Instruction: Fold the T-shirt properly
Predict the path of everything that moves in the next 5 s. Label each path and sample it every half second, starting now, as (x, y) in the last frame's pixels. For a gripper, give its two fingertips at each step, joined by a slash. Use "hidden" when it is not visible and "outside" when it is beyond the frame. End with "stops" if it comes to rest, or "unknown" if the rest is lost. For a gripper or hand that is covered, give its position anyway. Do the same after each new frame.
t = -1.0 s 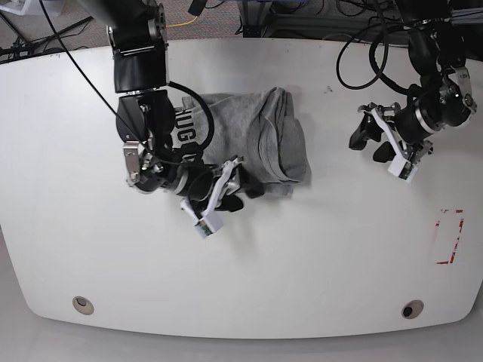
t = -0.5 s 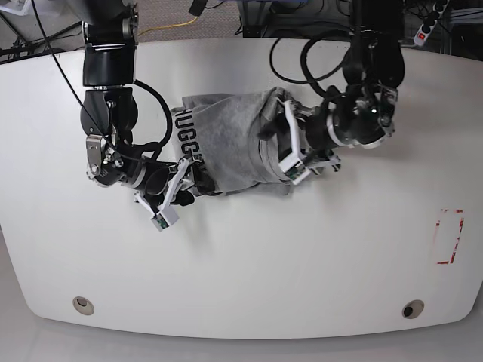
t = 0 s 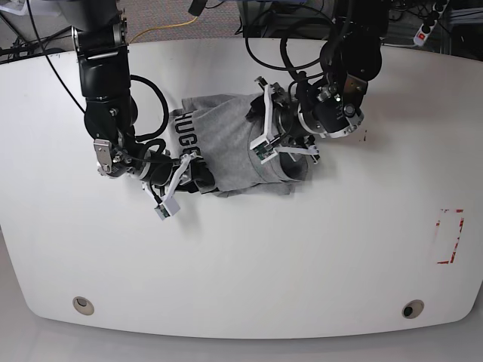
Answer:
grey T-shirt with black lettering: (241, 143) (239, 152) (258, 141) (257, 140) (253, 144) (236, 158) (236, 158) (238, 157) (244, 156) (251, 158) (254, 161)
robot's left gripper: (270, 144)/(254, 123) (305, 158)/(291, 140) (329, 193)/(313, 173) (292, 153)/(275, 132) (295, 145)/(279, 127) (313, 176)/(297, 157) (288, 157)/(273, 137) (266, 129)/(251, 111) (287, 163)/(272, 145) (342, 196)/(325, 178) (291, 197)/(260, 181)
robot's right gripper: (205, 182)/(196, 186) (191, 177)/(182, 180) (208, 168)/(198, 175) (221, 171)/(211, 179) (214, 162)/(205, 167) (189, 165)/(180, 171) (181, 189)/(171, 196) (175, 176)/(165, 183) (195, 136)/(186, 144) (223, 130)/(213, 138) (192, 149)/(180, 157)

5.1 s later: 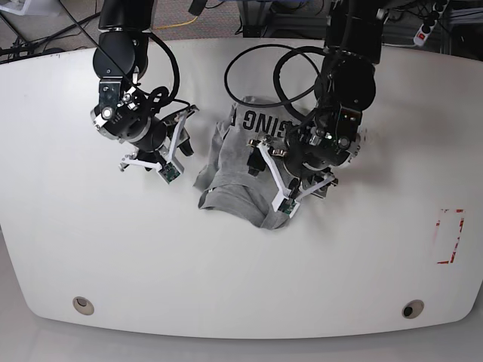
grey T-shirt with black lettering: (254, 162) (271, 177) (371, 175) (438, 149) (462, 132) stops
robot's left gripper: (289, 192)/(257, 178) (289, 176)/(260, 164) (403, 175)/(374, 169) (476, 147)/(449, 139) outside/(473, 125) (471, 134)/(444, 119) (427, 171)/(397, 165) (398, 143)/(365, 141) (388, 59)/(356, 56) (382, 4)/(352, 0) outside
robot's right gripper: (184, 153)/(173, 161) (164, 155)/(152, 161) (155, 158)/(143, 163) (156, 158)/(144, 163) (155, 160)/(143, 166) (155, 163)/(143, 169) (164, 178)/(151, 184) (142, 146)/(130, 149) (134, 70)/(121, 72) (147, 8)/(135, 10) outside

